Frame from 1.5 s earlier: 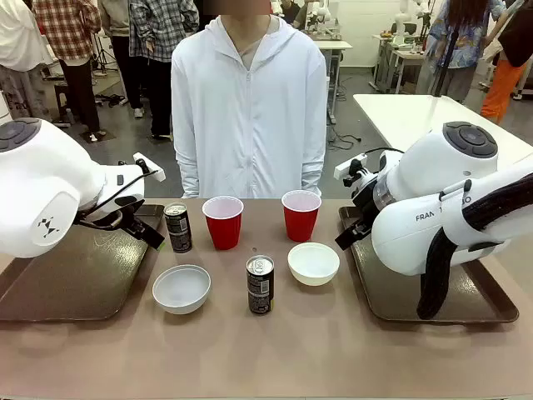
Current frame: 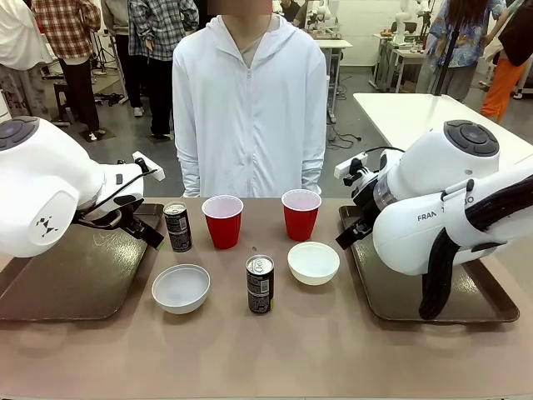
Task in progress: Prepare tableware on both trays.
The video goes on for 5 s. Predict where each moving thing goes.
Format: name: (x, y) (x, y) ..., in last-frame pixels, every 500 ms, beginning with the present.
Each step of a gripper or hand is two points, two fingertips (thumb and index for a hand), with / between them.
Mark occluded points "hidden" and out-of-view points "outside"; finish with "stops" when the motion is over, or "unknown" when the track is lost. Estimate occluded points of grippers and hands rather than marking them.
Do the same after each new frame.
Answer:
hand on the left: outside outside outside outside outside outside outside outside (208, 194)/(202, 199) (225, 194)/(199, 216) (239, 216)/(208, 233)
robot's left gripper: (160, 246)/(133, 228) (141, 257)/(115, 235) (104, 256)/(76, 234) (108, 250)/(85, 237) (37, 203)/(29, 214) outside stops
robot's right gripper: (368, 226)/(341, 245) (398, 235)/(367, 256) (433, 251)/(393, 273) (418, 252)/(382, 261) (481, 236)/(460, 214) outside outside/(531, 235) outside outside outside outside

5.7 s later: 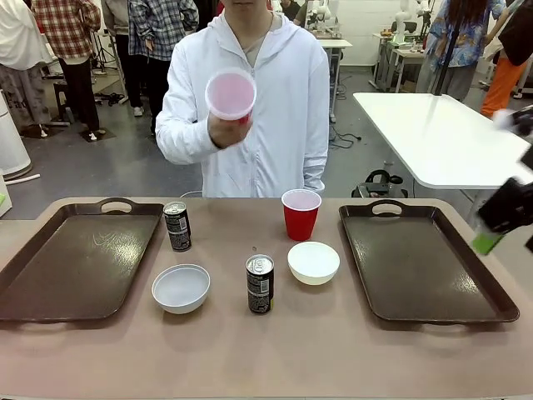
red plastic cup: (231, 97) (214, 106) (176, 131) (108, 182) (52, 223) stops
white bowl: (313, 263) (313, 263) (313, 263) (313, 263) (313, 263) (313, 263) (313, 263) (310, 261) (313, 265) (338, 268) (357, 242)
hand on the left: (247, 108)/(249, 123) (225, 113)/(216, 129) (188, 136)/(170, 148) (130, 187)/(104, 189) (84, 228)/(52, 223) outside outside outside outside outside outside
robot's right gripper: outside/(483, 247) (467, 260)/(419, 263) (464, 258)/(416, 261) (399, 230)/(356, 228) (366, 228)/(328, 228) (347, 242)/(318, 244) (338, 256)/(326, 257) (331, 256)/(330, 256) (335, 259)/(334, 259) (365, 256)/(363, 256) (375, 242)/(373, 242)

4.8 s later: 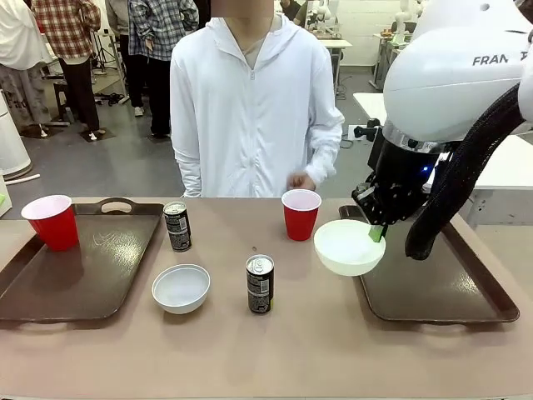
red plastic cup: (301, 214) (301, 214) (300, 214) (359, 198) (430, 217) stops
white bowl: (350, 248) (367, 233) (426, 214) (439, 219) (472, 253) (472, 263) (432, 253) (404, 252) (405, 260) (410, 265) (408, 265)
hand on the right: (289, 185)/(293, 188) (295, 201)/(315, 216) (285, 207)/(315, 214) (337, 193)/(380, 193) (408, 216)/(447, 216) (411, 200)/(431, 191) outside outside outside outside outside
robot's right gripper: (376, 239)/(375, 239) (380, 234)/(378, 234) (450, 211)/(448, 211) (464, 216)/(463, 216) (500, 248)/(498, 248) (503, 258)/(501, 258) (462, 241)/(461, 241) (427, 253)/(426, 253) (430, 259)/(429, 259) (436, 265)/(434, 264) (435, 264)/(433, 264)

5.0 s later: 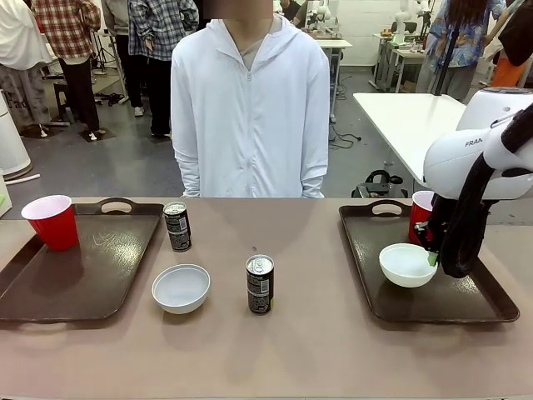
black soda can: (260, 284) (260, 284) (260, 284) (260, 284) (260, 284) (255, 271) (231, 208) (234, 119) (220, 105) (195, 140) (108, 200)
hand on the left: outside outside (210, 182)/(207, 191) (245, 220)/(229, 237) (271, 267)/(247, 296) (269, 261)/(253, 282) (241, 193)/(231, 225) (226, 112)/(247, 125) (213, 98)/(235, 105) (201, 127)/(204, 139) (120, 197)/(93, 197)
robot's left gripper: outside outside outside outside outside outside outside (0, 202)/outside (6, 198)/outside (70, 208)/(31, 204) (67, 215)/(29, 210)
robot's right gripper: (435, 264)/(433, 264) (443, 267)/(415, 265) (446, 254)/(418, 252) (473, 250)/(427, 246) (499, 238)/(446, 235) (493, 244)/(442, 241) (493, 244)/(442, 240) (496, 249)/(446, 244) outside outside outside

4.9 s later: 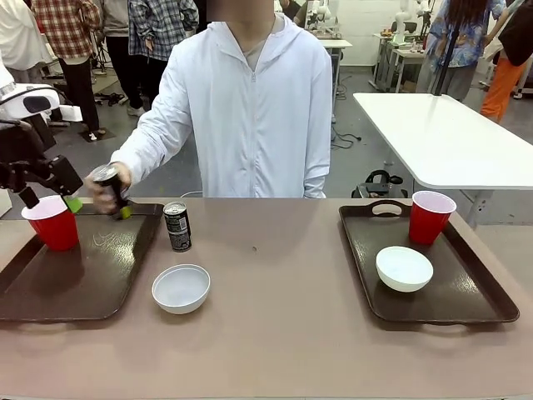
black soda can: (112, 193) (95, 228) stops
black soda can: (177, 227) (177, 227) (177, 227) (177, 227) (177, 227) (177, 227) (177, 227) (177, 227) (177, 227) (179, 226) (215, 122)
hand on the left: (123, 190)/(97, 191) (106, 224)/(77, 223) (180, 182)/(177, 192) outside outside outside outside outside outside outside outside
hand on the right: outside outside outside outside outside outside outside (242, 178)/(242, 186) (183, 210)/(180, 226) (170, 217)/(167, 233) (213, 112)/(200, 127)
robot's left gripper: (74, 210)/(34, 206) (3, 242)/outside (22, 236)/outside (76, 221)/(38, 218) (135, 233)/(97, 227) (141, 234)/(103, 227) (156, 249)/(118, 241) (170, 265)/(131, 258) (177, 276)/(139, 271) (152, 269)/(108, 257) (145, 278)/(102, 267)

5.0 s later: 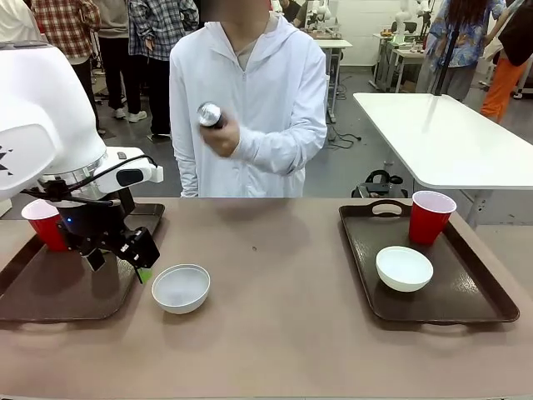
pale grey bowl: (181, 289) (181, 289) (181, 289) (181, 289) (181, 290) (178, 283) (137, 264) (112, 257) (104, 259) (99, 263) (102, 270)
black soda can: (215, 122) (238, 88) (328, 167) (381, 215) stops
hand on the right: (213, 112)/(200, 127) (236, 83)/(220, 89) (318, 168)/(327, 169) (365, 220)/(393, 217) (344, 211)/(367, 207) outside outside outside outside outside outside
robot's left gripper: (145, 278)/(102, 267) (154, 272)/(112, 261) (167, 285)/(127, 277) (174, 291)/(146, 286) (166, 293)/(156, 291) (159, 288)/(157, 288) (119, 250)/(117, 250) (64, 261)/(62, 261) (57, 263)/(55, 263) (78, 265)/(76, 265) (93, 271)/(63, 271)

